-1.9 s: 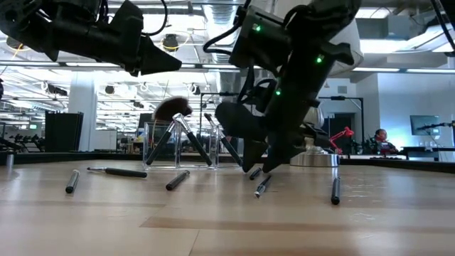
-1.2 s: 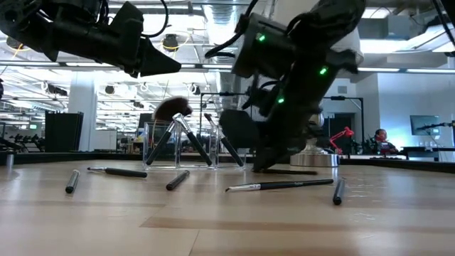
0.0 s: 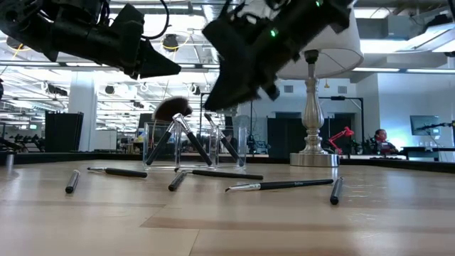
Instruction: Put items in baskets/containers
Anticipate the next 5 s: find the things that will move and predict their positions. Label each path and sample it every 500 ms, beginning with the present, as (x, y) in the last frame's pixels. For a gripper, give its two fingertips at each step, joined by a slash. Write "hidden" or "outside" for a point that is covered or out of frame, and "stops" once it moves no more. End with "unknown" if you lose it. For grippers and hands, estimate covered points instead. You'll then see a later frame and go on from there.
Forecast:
thin black makeup brush: (219, 174) (222, 174) (222, 174) (222, 174) (222, 174) (262, 171) stops
robot's left gripper: (178, 71)/(180, 69) (178, 71)/(180, 69) (178, 71)/(180, 69) (178, 73)/(180, 70) (177, 76)/(179, 74) (174, 87)/(176, 86) (174, 88)/(176, 86) (174, 89)/(175, 87) (175, 87)/(176, 85) stops
robot's right gripper: (205, 110)/(209, 111) (201, 166)/(212, 163) (200, 195)/(211, 191) (198, 192)/(210, 188) (199, 179)/(208, 173) (260, 166)/(267, 159) (233, 164)/(243, 161) (251, 72)/(258, 71) (266, 119)/(268, 122) (249, 180)/(252, 179) (247, 175)/(248, 175)

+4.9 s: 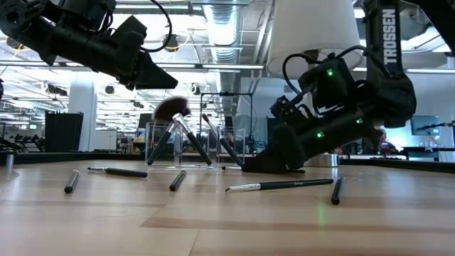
thin black makeup brush: (263, 170) hidden hidden (217, 111) (215, 133) (216, 134) (217, 135) stops
robot's left gripper: (175, 85)/(177, 83) (176, 84)/(177, 82) (177, 81)/(178, 79) (177, 80)/(178, 78) (177, 81)/(178, 78) (177, 81)/(178, 78) (177, 81)/(178, 79) (178, 77)/(178, 74) (178, 77)/(178, 73) stops
robot's right gripper: (248, 182)/(248, 182) (241, 57)/(241, 57) (214, 43)/(214, 44) (192, 87)/(193, 87) (187, 105)/(188, 105) (185, 105)/(189, 106) (183, 89)/(191, 92) (199, 38)/(202, 44) (219, 110)/(216, 114) (237, 153)/(231, 154) (248, 189)/(243, 185)

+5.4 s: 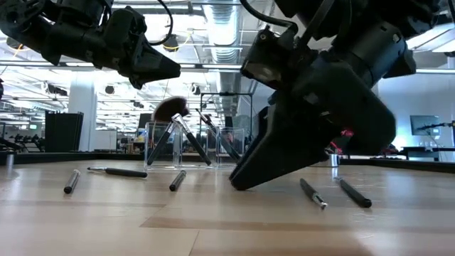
black angled-tip makeup brush: (313, 193) (329, 196) (333, 196) stops
black and silver makeup brush: (353, 193) (351, 192) (351, 192) (351, 192) (387, 188) hidden (247, 169) (239, 169) stops
robot's left gripper: (180, 73)/(179, 69) (179, 73)/(179, 69) (179, 73)/(179, 69) (179, 73)/(179, 69) (179, 73)/(179, 69) (179, 73)/(179, 69) (179, 74)/(179, 69) (179, 72)/(178, 66) (114, 68)/(96, 59) (111, 145)/(98, 144) (113, 180)/(102, 180)
robot's right gripper: (243, 195)/(239, 189) (294, 84)/(289, 93) (332, 138)/(345, 146) (315, 182)/(330, 186) (311, 179)/(314, 179) (244, 97)/(244, 97) (217, 77)/(217, 77) (217, 100)/(220, 101) (210, 81)/(218, 89) (200, 56)/(207, 66) (199, 55)/(206, 65)

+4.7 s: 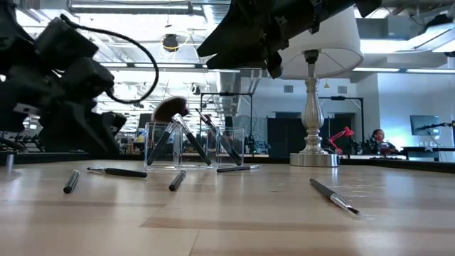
thick-handled black makeup brush: (117, 172) (125, 172) (114, 162) (121, 126) (120, 128) (119, 130) (118, 132) (163, 105) hidden hidden (145, 6)
robot's left gripper: (117, 155)/(106, 155) (114, 182)/(108, 183) (110, 162)/(109, 162) (115, 125)/(114, 125) (115, 127)/(114, 127) (111, 131)/(110, 131) (113, 131)/(107, 130) (137, 88)/(127, 82) (139, 19)/(133, 8) (142, 7)/outside outside
robot's right gripper: (199, 54)/(206, 65) (199, 55)/(206, 65) (163, 60)/(173, 71) (124, 113)/(139, 121) (117, 137)/(128, 141) (117, 139)/(122, 141) (119, 139)/(120, 140) (143, 141)/(145, 141) (191, 19)/(193, 19) (145, 8)/(146, 9) (141, 11)/(142, 13)

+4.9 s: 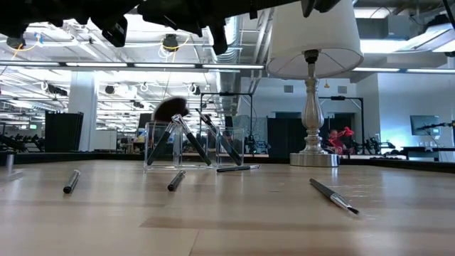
thick-handled black makeup brush: (144, 6) (147, 9) (165, 57) (164, 119) (158, 134) stops
slim black makeup brush: (72, 182) (72, 182) (72, 182) (72, 182) (72, 182) (72, 182) (67, 182) (59, 183) (97, 176) (96, 155) (97, 154)
robot's left gripper: outside outside (164, 43)/(164, 42) (169, 105)/(169, 105) (169, 97)/(170, 94) (107, 50)/(91, 41) (85, 136)/(58, 131) (85, 185)/(61, 186) (79, 184)/(78, 184) (86, 149)/(86, 149) (87, 153)/(87, 153)
robot's right gripper: (141, 11)/(142, 13) (141, 19)/(145, 25) (204, 77)/(213, 83) (217, 88)/(228, 94) (217, 85)/(227, 92) (221, 17)/(228, 28) (202, 23)/(210, 33) (190, 4)/(199, 18) (162, 4)/(173, 21) (93, 121)/(117, 134) (100, 152)/(118, 161)

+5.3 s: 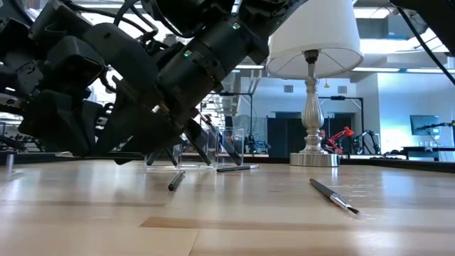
slim black makeup brush: (100, 155) (101, 152) (103, 149) (119, 108) (138, 57) (156, 6) (157, 6) (158, 6) (158, 4) (160, 3) (162, 1)
robot's left gripper: (90, 153)/(90, 153) (98, 150)/(97, 150) (101, 150)/(97, 150) (123, 66)/(112, 59) (135, 16)/(128, 9) outside outside outside outside outside outside
robot's right gripper: (99, 150)/(116, 159) (106, 155)/(114, 158) (111, 157)/(112, 157) (128, 138)/(128, 138) (185, 22)/(186, 22) (152, 9)/(153, 10) (151, 8)/(152, 9) outside outside outside outside

